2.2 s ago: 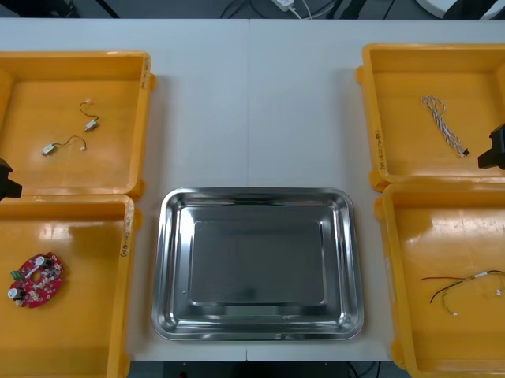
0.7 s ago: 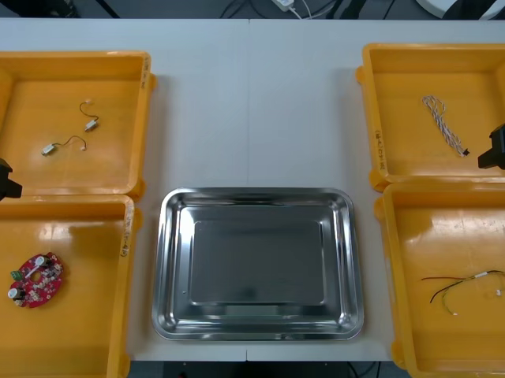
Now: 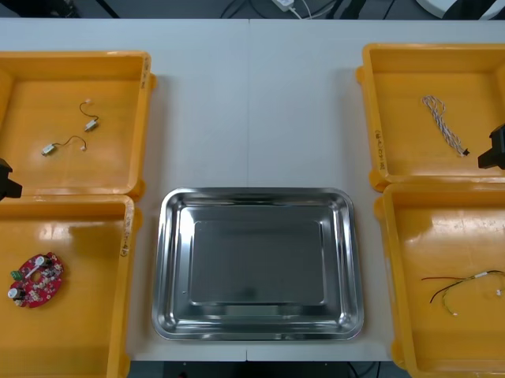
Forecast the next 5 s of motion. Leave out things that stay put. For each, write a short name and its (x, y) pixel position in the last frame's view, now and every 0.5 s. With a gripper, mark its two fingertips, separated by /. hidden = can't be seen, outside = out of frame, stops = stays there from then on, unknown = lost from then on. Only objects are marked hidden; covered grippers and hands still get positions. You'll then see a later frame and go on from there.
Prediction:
left gripper: (12, 170)/(21, 192) (12, 170)/(21, 192) (12, 170)/(21, 192) (12, 170)/(21, 192) (12, 174)/(22, 196) (12, 179)/(21, 201) (8, 182)/(17, 204) (1, 188)/(7, 209) (1, 197)/(8, 218) (2, 211)/(12, 230) (3, 236)/(16, 251)
right gripper: (490, 137)/(479, 162) (490, 137)/(479, 162) (490, 137)/(479, 162) (489, 137)/(478, 163) (488, 137)/(477, 163) (487, 146)/(477, 171) (495, 171)/(490, 195) outside outside (499, 265)/(503, 293) (499, 265)/(503, 294)

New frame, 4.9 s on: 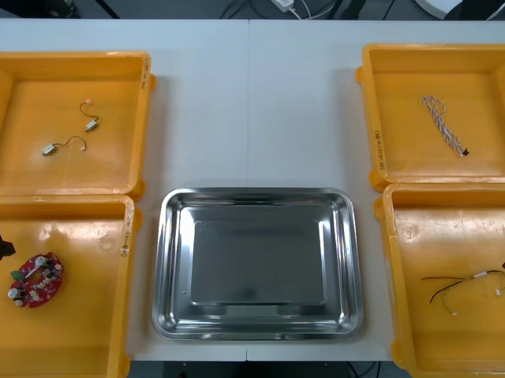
round red circuit board: (36, 280) (36, 280) (36, 280) (36, 280) (36, 280) (36, 280) (35, 283) (34, 286) (33, 288) (32, 272) (42, 256)
red, black and yellow wire harness: (469, 285) (469, 285) (469, 285) (469, 285) (469, 285) (469, 285) (469, 285) (468, 285) (467, 284) (469, 278) (477, 253)
left gripper: (2, 235)/(14, 250) (8, 236)/(22, 254) (14, 244)/(28, 260) (21, 257)/(32, 272) (22, 259)/(33, 275) (24, 260)/(35, 277) (25, 263)/(34, 278) (25, 265)/(33, 278) (26, 267)/(32, 279) (26, 250)/(31, 261) (38, 233)/(43, 244)
right gripper: (503, 265)/(503, 295) (487, 263)/(503, 293) (480, 254)/(499, 285) (466, 249)/(481, 281) (465, 254)/(480, 286) (464, 260)/(479, 291) (465, 264)/(477, 289) (467, 268)/(475, 284) (468, 272)/(472, 280) (476, 265)/(479, 272) (490, 239)/(493, 245)

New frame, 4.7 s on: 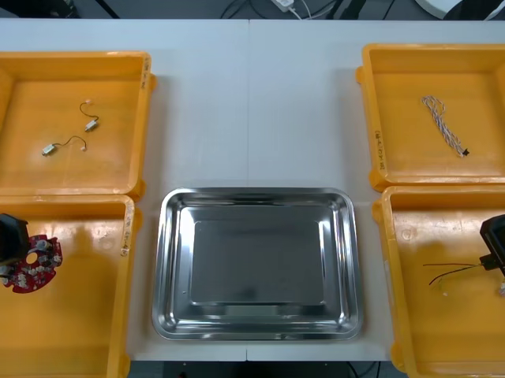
round red circuit board: (31, 263) (50, 251) (81, 240) (116, 237) (143, 243) (167, 254) (191, 266) (201, 274) (207, 280) (211, 284) (213, 285)
red, black and yellow wire harness: (471, 274) (481, 239) (488, 218) (490, 200) (481, 191) (457, 196) (431, 204) (424, 207) (421, 208) stops
left gripper: (25, 241)/(31, 252) (46, 228)/(51, 239) (78, 218)/(82, 229) (113, 215)/(117, 226) (143, 221)/(145, 232) (167, 232)/(170, 244) (191, 245)/(193, 256) (201, 254)/(203, 265) (208, 260)/(209, 271) (212, 265)/(214, 276) (214, 265)/(215, 277)
right gripper: (481, 260)/(484, 267) (496, 224)/(499, 231) (503, 201)/(503, 207) (500, 177)/(503, 183) (480, 167)/(486, 171) (454, 176)/(459, 179) (426, 189)/(432, 191) (419, 193)/(424, 195) (416, 196)/(422, 198) stops

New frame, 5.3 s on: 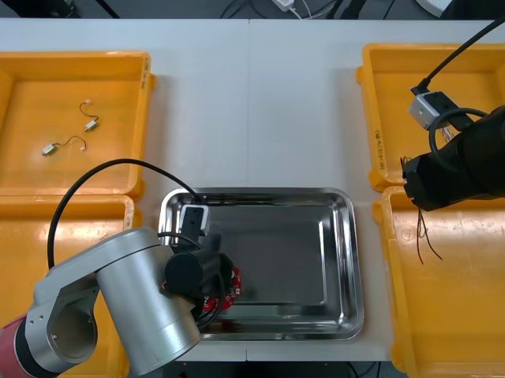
red, black and yellow wire harness: (420, 208) (420, 207) (405, 213) (374, 224) (333, 243) (323, 256) (316, 270) (313, 281) (311, 292) stops
left gripper: (215, 265)/(216, 277) (215, 260)/(217, 281) (213, 252)/(216, 274) (208, 236)/(211, 259) (198, 205)/(197, 230) (180, 178)/(176, 203) (149, 161)/(146, 185) (111, 146)/(110, 170) (79, 141)/(80, 164) (65, 137)/(69, 158) (57, 140)/(61, 156)
right gripper: (416, 196)/(421, 198) (416, 196)/(421, 197) (399, 204)/(405, 205) (367, 220)/(372, 220) (322, 246)/(326, 242) (309, 265)/(312, 261) (304, 281)/(306, 276) (302, 293)/(304, 287) (299, 304)/(301, 298) (296, 305)/(297, 299) (296, 311)/(300, 288)

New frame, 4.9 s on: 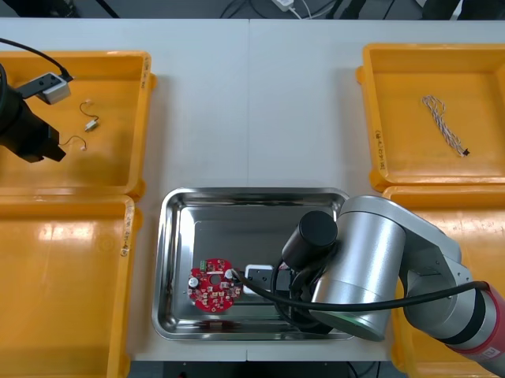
small silver component with wire lead: (61, 146) (61, 146) (61, 146) (61, 146) (61, 146) (61, 146) (61, 144) (62, 143) (60, 143) (61, 140) (77, 132)
left gripper: (58, 140)/(62, 157) (53, 142)/(58, 152) (47, 139)/(52, 147) (49, 141)/(55, 151) (50, 143)/(57, 155) (52, 145)/(60, 159) (52, 146)/(57, 156) (51, 146)/(54, 152) (48, 145)/(51, 151) (48, 142)/(51, 148) (64, 135)/(67, 140)
right gripper: (295, 310)/(299, 289) (297, 313)/(302, 283) (311, 270)/(316, 239) (348, 211)/(350, 197) (385, 151)/(383, 155) (422, 91)/(417, 113) (446, 80)/(439, 105) (470, 68)/(462, 97) (454, 78)/(447, 104) (440, 88)/(434, 113) (435, 89)/(431, 112)

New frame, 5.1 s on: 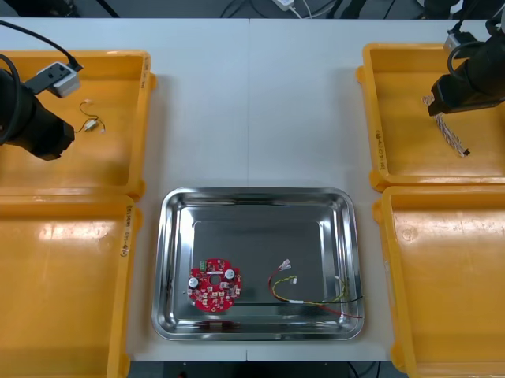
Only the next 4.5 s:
small silver component with wire lead: (80, 130) (113, 131) (151, 143) (178, 163) (192, 177) (202, 188) (206, 197) (209, 203) (212, 207) (212, 208)
twisted white cable bundle: (443, 125) (443, 125) (443, 125) (443, 125) (442, 126) (441, 127) (444, 125) (450, 117) (460, 101) (431, 91)
left gripper: (68, 133)/(71, 139) (102, 136)/(105, 142) (143, 151)/(146, 156) (171, 170)/(174, 176) (185, 185)/(188, 190) (195, 195)/(198, 201) (199, 204)/(202, 210) (202, 211)/(205, 217) (205, 215)/(208, 220) (204, 213)/(210, 225)
right gripper: (434, 89)/(430, 111) (434, 103)/(432, 123) (437, 110)/(431, 129) (439, 114)/(430, 131) (440, 117)/(431, 130) (439, 121)/(433, 128) (444, 118)/(440, 124) (452, 109)/(448, 114) (461, 93)/(457, 98) (433, 83)/(429, 90)

